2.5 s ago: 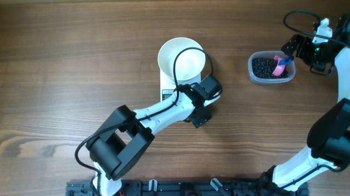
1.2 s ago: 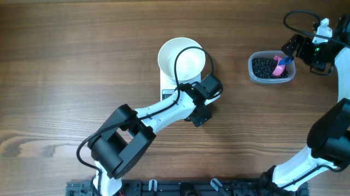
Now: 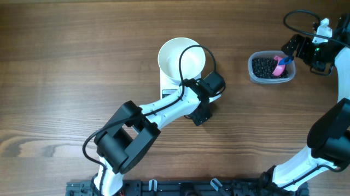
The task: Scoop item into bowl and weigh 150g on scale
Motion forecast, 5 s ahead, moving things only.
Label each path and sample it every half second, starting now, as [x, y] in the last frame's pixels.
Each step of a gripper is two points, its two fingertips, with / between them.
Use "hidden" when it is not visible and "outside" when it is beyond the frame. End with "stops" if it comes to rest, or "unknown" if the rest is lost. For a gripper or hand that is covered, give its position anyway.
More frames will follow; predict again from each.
robot's left gripper: [185, 94]/[198, 114] [184, 92]/[198, 112] [188, 84]/[209, 106] [58, 24]/[96, 21] [67, 83]/[89, 67] [78, 88]/[98, 72] stops

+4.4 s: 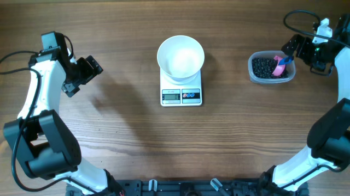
robot's left gripper: [78, 88]/[98, 72] [78, 88]/[98, 72] [96, 68]/[117, 58] [158, 90]/[174, 111] [148, 85]/[162, 107] [151, 84]/[162, 108] [154, 86]/[164, 110] [156, 83]/[165, 107] [154, 85]/[163, 108] stops

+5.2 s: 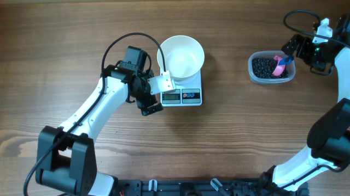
robot's right gripper: [283, 49]/[304, 59] [283, 49]/[304, 59] [283, 49]/[304, 59] [283, 49]/[304, 59] [283, 49]/[304, 59] [285, 45]/[307, 55] [280, 48]/[297, 56] [279, 58]/[288, 62] [283, 60]/[286, 62] [278, 61]/[279, 61] [281, 61]/[281, 62]

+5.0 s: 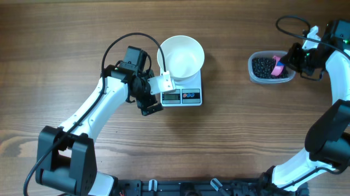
pink scoop with blue handle: [279, 65] [274, 65] [275, 65] [280, 64] [284, 62] [271, 56] [238, 46] [209, 38] [201, 40] [193, 42] [184, 46]
robot's right gripper: [281, 61]/[281, 62] [273, 60]/[274, 60] [276, 61]/[277, 61] [290, 64]/[290, 65] [301, 64]/[301, 65] [300, 61]/[300, 62] [267, 51]/[267, 52] [221, 35]/[221, 36] [211, 44]/[211, 44] [201, 46]/[202, 46] [194, 51]/[195, 50]

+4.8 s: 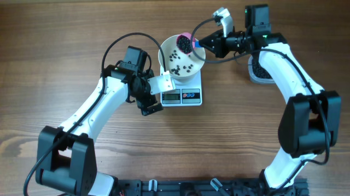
pink scoop with blue handle: [188, 43] [179, 52] [182, 44] [179, 42] [192, 20] [230, 21] [271, 48] [274, 71] [270, 68] stops
robot's right gripper: [200, 43]/[200, 43] [189, 54]/[189, 53] [193, 46]/[193, 45] [190, 47]/[190, 47] [199, 23]/[200, 23] [241, 26]/[241, 26] [276, 50]/[277, 50] [271, 64]/[271, 65] [267, 63]/[267, 63] [268, 61]/[269, 61] [268, 64]/[269, 64]

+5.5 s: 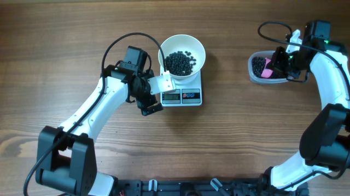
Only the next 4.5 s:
pink scoop with blue handle: [268, 68] [269, 67] [273, 65] [276, 61] [278, 54] [240, 46] [197, 46] [190, 40] [192, 39] [187, 43]
robot's right gripper: [267, 67]/[268, 67] [269, 60]/[270, 60] [282, 61]/[282, 61] [296, 63]/[296, 64] [294, 56]/[294, 56] [261, 44]/[261, 45] [211, 44]/[212, 44] [197, 42]/[198, 41] [202, 42]/[203, 41] [196, 46]/[197, 45]

